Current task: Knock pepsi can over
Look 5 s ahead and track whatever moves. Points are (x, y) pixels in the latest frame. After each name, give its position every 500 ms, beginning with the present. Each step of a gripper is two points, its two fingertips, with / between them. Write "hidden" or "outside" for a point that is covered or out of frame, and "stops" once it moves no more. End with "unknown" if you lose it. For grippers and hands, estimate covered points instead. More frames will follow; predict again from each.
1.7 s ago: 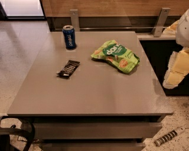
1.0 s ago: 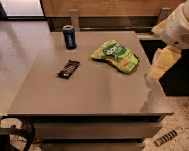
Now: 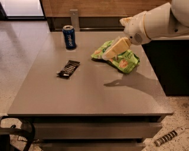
blue Pepsi can: (69, 37) (69, 37) (69, 37) (69, 37) (69, 37) (69, 37) (69, 37) (69, 37) (70, 37) (69, 36) (66, 33)
robot gripper: (104, 58)/(121, 20) (92, 52)/(113, 21) (88, 50)/(110, 22) (85, 44)/(108, 19) (82, 39)/(104, 17) (74, 37)/(96, 16) (69, 37)/(89, 18) (65, 39)/(84, 22) (65, 40)/(78, 27) (64, 38)/(72, 31) (63, 34)/(69, 28)

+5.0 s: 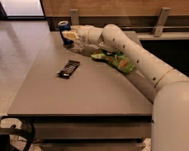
blue Pepsi can: (66, 33) (69, 34) (73, 35) (82, 36) (92, 34) (91, 33) (86, 33) (80, 35) (64, 33) (50, 29) hidden
robot gripper: (63, 34)/(69, 28) (66, 35)/(71, 28) (69, 36)/(74, 29) (79, 36)/(83, 29) (89, 34)/(92, 28) (88, 32)/(90, 27) (84, 33)/(86, 27) (78, 34)/(81, 29) (75, 36)/(78, 31) (73, 37)/(75, 31) (70, 39)/(73, 33)

